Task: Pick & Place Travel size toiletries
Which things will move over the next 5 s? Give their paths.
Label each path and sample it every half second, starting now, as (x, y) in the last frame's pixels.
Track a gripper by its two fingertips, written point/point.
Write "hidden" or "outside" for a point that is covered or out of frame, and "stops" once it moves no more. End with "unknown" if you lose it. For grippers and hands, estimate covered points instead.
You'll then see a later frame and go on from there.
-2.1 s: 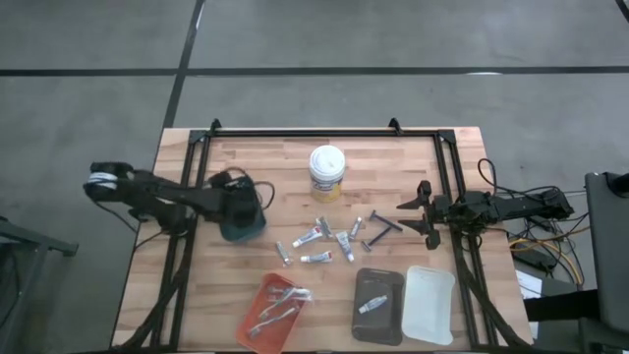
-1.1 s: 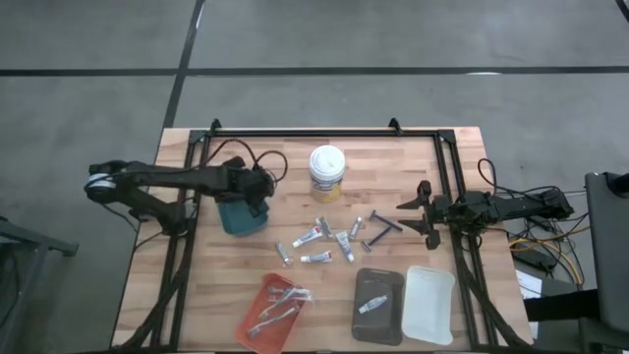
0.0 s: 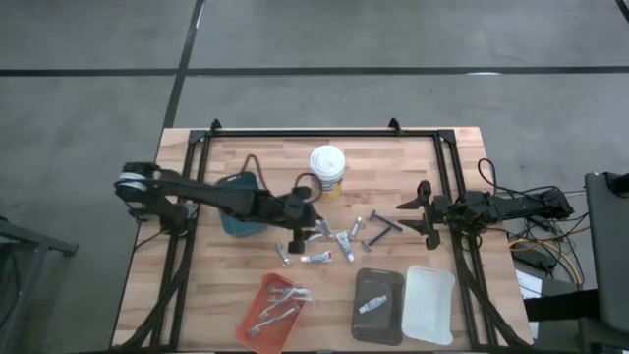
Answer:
robot's left gripper: (321, 215)/(321, 228) (334, 226)/(330, 237) (333, 227)/(329, 237) (329, 230)/(327, 236) (329, 228)/(328, 231) (319, 211)/(318, 215) (276, 188)/(278, 192) (263, 176)/(266, 179) (252, 167)/(255, 170) (244, 170)/(247, 172) (242, 172)/(247, 176)

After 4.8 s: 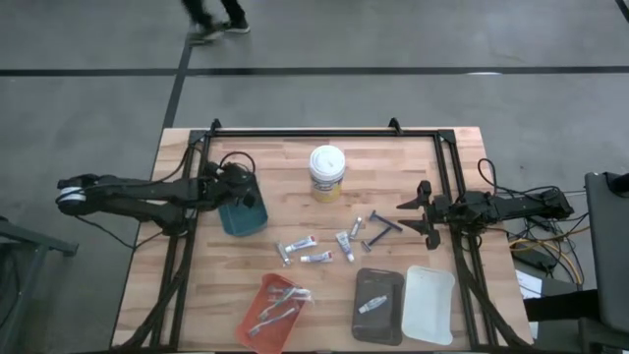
robot's left gripper: (242, 173)/(246, 175) (241, 172)/(248, 177) (253, 172)/(259, 177) (273, 173)/(278, 180) (287, 188)/(291, 195) (313, 206)/(316, 215) (323, 222)/(324, 232) (322, 229)/(323, 238) (313, 230)/(315, 239) (306, 230)/(308, 239) (301, 235)/(303, 243)

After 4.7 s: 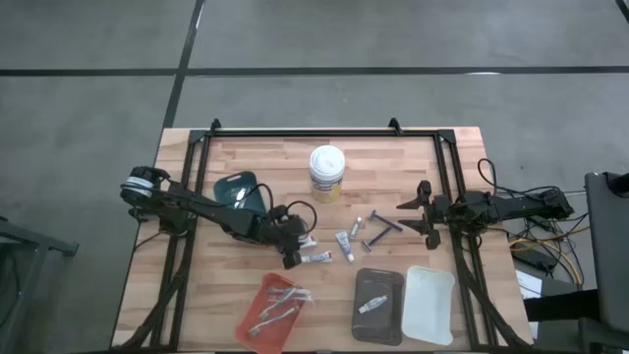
white toothpaste tube with red end: (301, 243) (300, 242) (300, 240) (300, 239) (301, 235) (306, 232) (320, 228) (341, 231) (363, 251) (381, 278) (386, 294)
robot's left gripper: (303, 233)/(305, 241) (300, 238)/(302, 246) (294, 238)/(296, 247) (293, 229)/(295, 238) (291, 229)/(293, 237) (294, 231)/(295, 235) (308, 226)/(309, 231) (327, 222)/(328, 227) (349, 242)/(349, 247) (372, 271)/(370, 276) (372, 287)/(371, 293)

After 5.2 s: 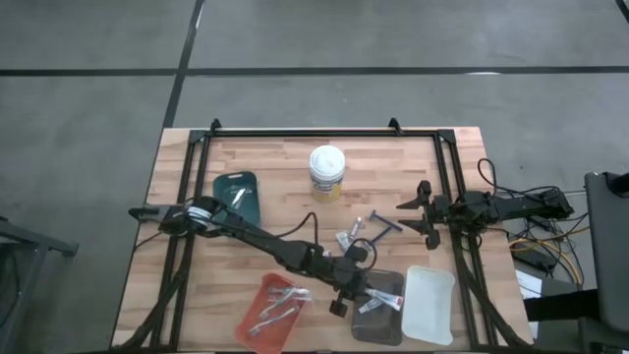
red plastic container: (270, 315) (270, 315) (270, 315) (270, 315) (270, 315) (270, 315) (270, 315) (270, 315) (269, 323) (267, 328) (267, 329)
white toothpaste tube with red end: (385, 298) (377, 314) stops
robot's left gripper: (372, 288)/(370, 293) (372, 283)/(369, 294) (347, 257)/(344, 269) (317, 234)/(317, 246) (306, 221)/(308, 231) (300, 226)/(301, 236) (296, 227)/(297, 237) (304, 239)/(304, 249) (305, 254)/(304, 264) (310, 261)/(308, 272) (317, 293)/(312, 304)

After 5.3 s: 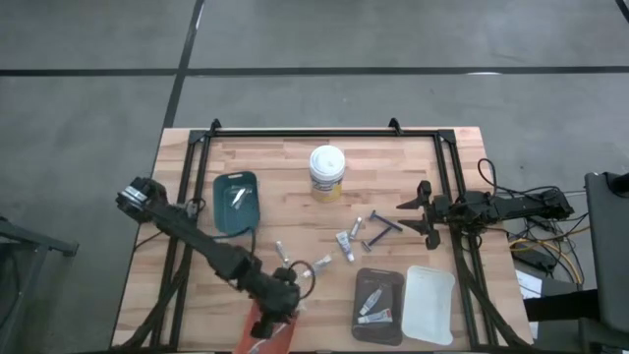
red plastic container: (267, 329) (256, 310) (245, 289) (243, 284) (243, 284) (243, 284) (247, 289) (246, 293) stops
silver nail clipper: (239, 198) (239, 198) (239, 198) (239, 198) (239, 198) (239, 198) (239, 198) (239, 198) (239, 198) (239, 198) (235, 182)
robot's left gripper: (295, 317)/(293, 322) (259, 291)/(259, 291) (236, 255)/(236, 255) (246, 253)/(246, 254) (292, 260)/(292, 264) (298, 253)/(295, 263) (293, 241)/(289, 251) (284, 238)/(280, 247) (276, 245)/(274, 255) (272, 248)/(275, 258) (268, 253)/(271, 262)

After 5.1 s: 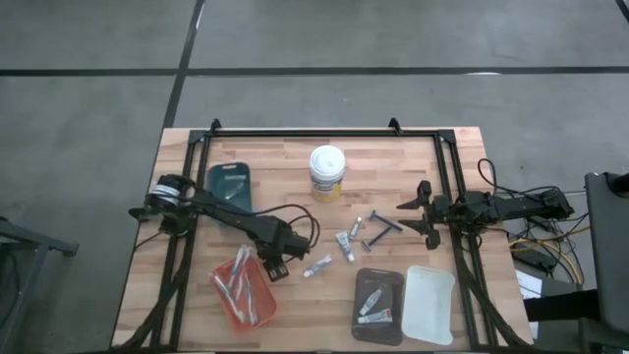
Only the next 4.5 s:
silver nail clipper: hidden hidden hidden hidden hidden hidden (302, 206) (289, 203) (267, 196) (246, 189)
robot's left gripper: (269, 251)/(273, 260) (296, 237)/(297, 247) (311, 220)/(316, 228) (313, 213)/(320, 221) (306, 219)/(313, 225) (302, 219)/(307, 224) (302, 218)/(304, 219) (287, 197)/(288, 199) (265, 180)/(267, 182) (240, 182)/(242, 183)

